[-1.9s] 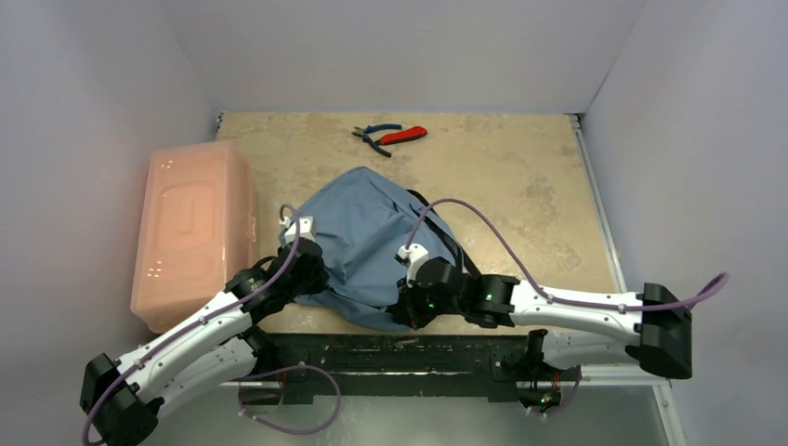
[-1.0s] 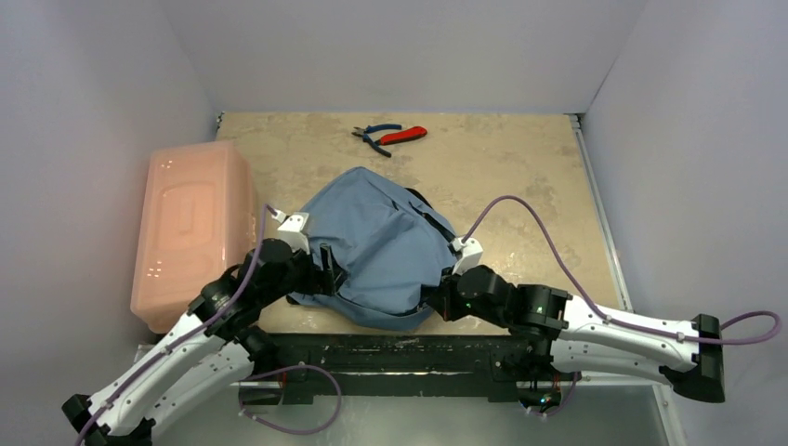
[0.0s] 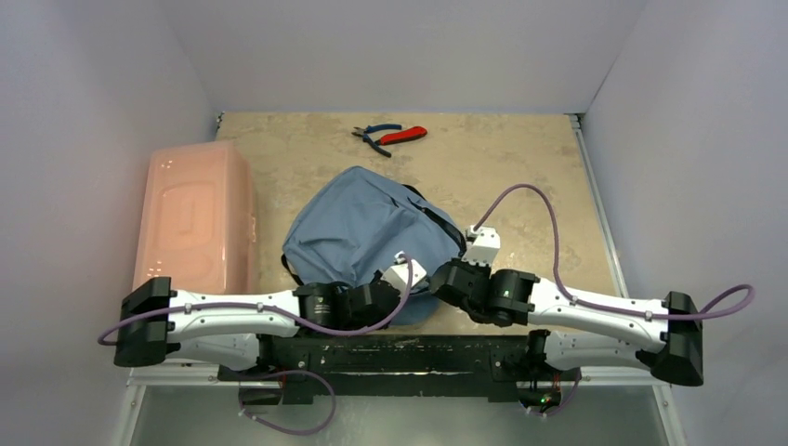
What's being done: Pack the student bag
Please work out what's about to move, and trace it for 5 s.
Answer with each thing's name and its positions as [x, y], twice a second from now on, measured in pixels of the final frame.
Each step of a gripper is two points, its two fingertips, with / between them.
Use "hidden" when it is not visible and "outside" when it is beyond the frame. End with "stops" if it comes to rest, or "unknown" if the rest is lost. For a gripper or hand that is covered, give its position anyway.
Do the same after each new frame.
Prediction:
robot's left gripper: [397, 296]/[398, 298] [376, 309]/[377, 311] [380, 314]/[381, 315] [381, 314]/[382, 316] [381, 316]/[382, 317] [383, 314]/[384, 315] [373, 322]/[374, 323] [374, 313]/[390, 337] [404, 281]/[425, 304] [412, 288]/[425, 303] [414, 290]/[426, 304]
robot's right gripper: [456, 277]/[456, 277] [501, 214]/[501, 214] [432, 263]/[445, 262] [420, 284]/[435, 285] [426, 291]/[431, 292] [446, 259]/[446, 259] [483, 224]/[483, 224] [461, 248]/[464, 248] [446, 266]/[465, 272] [443, 279]/[454, 283] [441, 282]/[445, 284]

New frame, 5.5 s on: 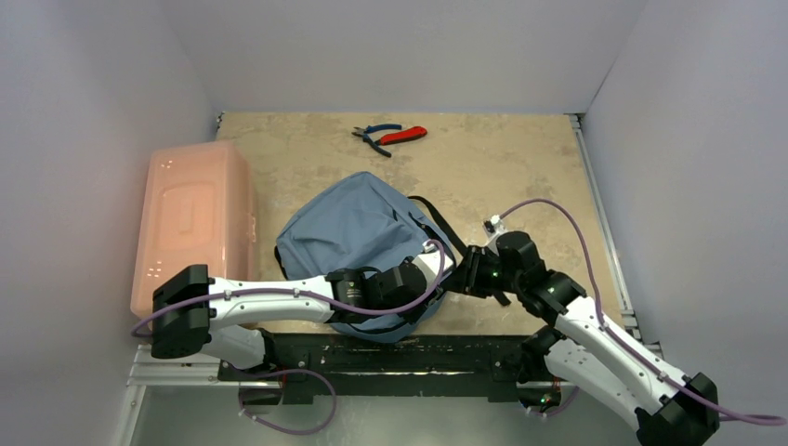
robot's left gripper: [414, 290]/[427, 304] [413, 290]/[426, 304] [413, 290]/[426, 304] [414, 290]/[426, 304] [419, 298]/[425, 305] [420, 301]/[421, 302] [423, 299]/[425, 301] [436, 261]/[457, 277] [454, 268]/[456, 269] [445, 285]/[446, 286] [439, 288]/[440, 289]
robot's right gripper: [440, 285]/[446, 286] [439, 282]/[442, 283] [433, 286]/[437, 287] [427, 289]/[429, 289] [437, 280]/[437, 280] [459, 252]/[459, 252] [458, 233]/[458, 233] [466, 227]/[466, 228] [463, 240]/[463, 240] [452, 234]/[452, 234] [440, 223]/[440, 223]

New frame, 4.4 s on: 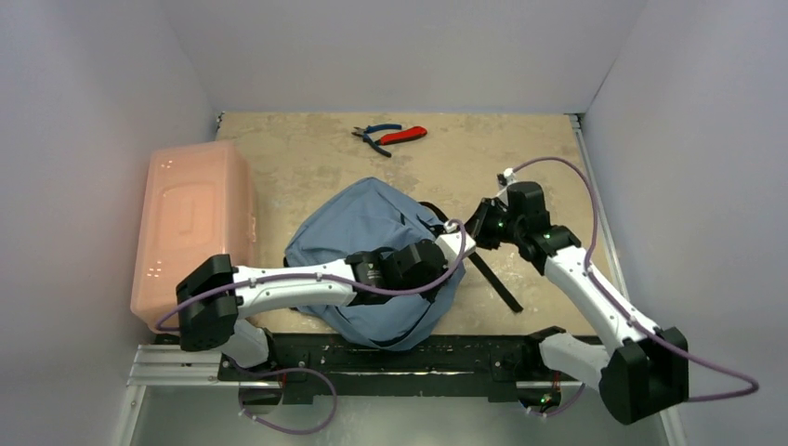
robot's left gripper: [447, 284]/[447, 285] [439, 287]/[440, 288] [426, 266]/[443, 285] [434, 234]/[449, 243] [444, 227]/[455, 233] [450, 229]/[450, 230] [447, 232]/[447, 232] [450, 234]/[451, 234] [439, 226]/[440, 226] [420, 215]/[421, 215] [396, 198]/[423, 198]
robot's right gripper: [455, 234]/[455, 234] [439, 223]/[440, 224] [448, 218]/[448, 218] [447, 217]/[447, 217] [446, 219]/[446, 219] [446, 220]/[452, 222] [457, 241]/[475, 244] [450, 247]/[458, 247] [455, 251]/[455, 251] [459, 256]/[459, 256] [459, 243]/[474, 246]

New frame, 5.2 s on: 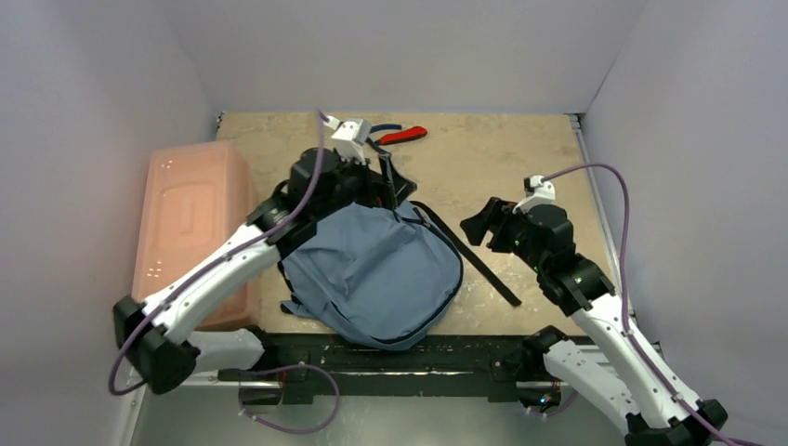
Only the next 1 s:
robot's left gripper: [384, 177]/[414, 185] [254, 167]/[296, 187] [221, 174]/[268, 188]
robot's right gripper: [463, 222]/[489, 225] [532, 179]/[574, 185] [578, 181]/[621, 190]

